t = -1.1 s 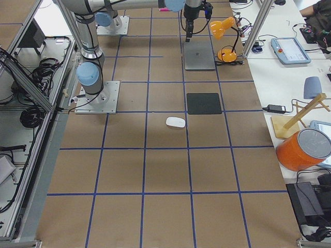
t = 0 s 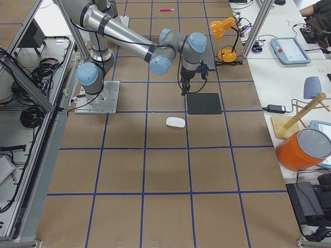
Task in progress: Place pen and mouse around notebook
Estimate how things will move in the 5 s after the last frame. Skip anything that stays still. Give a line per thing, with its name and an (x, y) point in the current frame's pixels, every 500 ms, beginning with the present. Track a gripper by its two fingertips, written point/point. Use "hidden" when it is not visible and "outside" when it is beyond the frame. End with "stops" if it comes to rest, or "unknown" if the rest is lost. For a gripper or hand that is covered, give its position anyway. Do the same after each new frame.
white computer mouse: (175, 122) (175, 122) (175, 122) (176, 122) (177, 121) (179, 120) (192, 107) (202, 97) stops
pink pen: (167, 10) (167, 10) (167, 10) (167, 10) (167, 10) (167, 9) (168, 15) (167, 29) hidden hidden (164, 56)
left gripper: outside outside outside (168, 10)/(168, 8) (168, 11)/(168, 8) (168, 11)/(168, 9) (170, 16)/(169, 14) (170, 29)/(167, 28) (169, 41)/(165, 40) (169, 50)/(165, 49) (170, 53)/(163, 52)
right gripper: (183, 95)/(185, 90) (180, 107)/(182, 101) (177, 119)/(178, 113) (176, 127)/(177, 120) (178, 127)/(179, 120) (181, 126)/(182, 119) (194, 112)/(195, 106) (206, 102)/(206, 95) (207, 99)/(207, 93) (208, 94)/(209, 89) (196, 69)/(198, 64)

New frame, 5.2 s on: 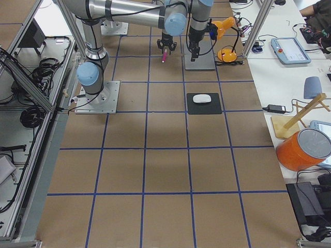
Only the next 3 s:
left gripper: (170, 54)/(162, 53) (172, 40)/(164, 35) outside outside outside outside outside
right gripper: (193, 61)/(194, 56) (188, 47)/(189, 42) stops

